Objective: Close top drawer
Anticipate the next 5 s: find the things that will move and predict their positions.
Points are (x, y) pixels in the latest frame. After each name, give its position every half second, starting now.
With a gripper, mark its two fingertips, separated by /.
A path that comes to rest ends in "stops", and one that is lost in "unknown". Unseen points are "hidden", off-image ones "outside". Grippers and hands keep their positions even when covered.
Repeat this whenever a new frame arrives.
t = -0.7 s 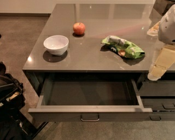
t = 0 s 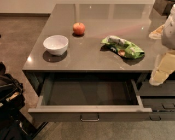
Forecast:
dark gray drawer with metal handle: (90, 98) (90, 98) (90, 98) (90, 98) (90, 98) (90, 98) (90, 98) (90, 95) (90, 92) (90, 89) (90, 86)
robot gripper: (150, 36)/(153, 84) (151, 53)/(151, 91) (152, 70)/(148, 98) (151, 85)/(147, 98) (145, 95)/(145, 99) (137, 106)/(137, 108) (124, 112)/(124, 114) (114, 115)/(114, 117) (110, 113)/(109, 115) (108, 108)/(108, 110) (109, 102)/(109, 104)

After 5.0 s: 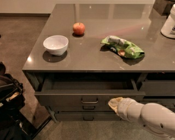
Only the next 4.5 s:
dark gray drawer with metal handle: (90, 86) (90, 85) (90, 84) (90, 81) (90, 79) stops
robot gripper: (109, 102)/(109, 104) (108, 100)/(108, 102) (107, 98)/(107, 100) (107, 95)/(106, 97) (105, 92)/(105, 94) (105, 91)/(104, 93) (104, 90)/(104, 92) (109, 86)/(102, 98) (114, 82)/(100, 104) (118, 79)/(98, 108)

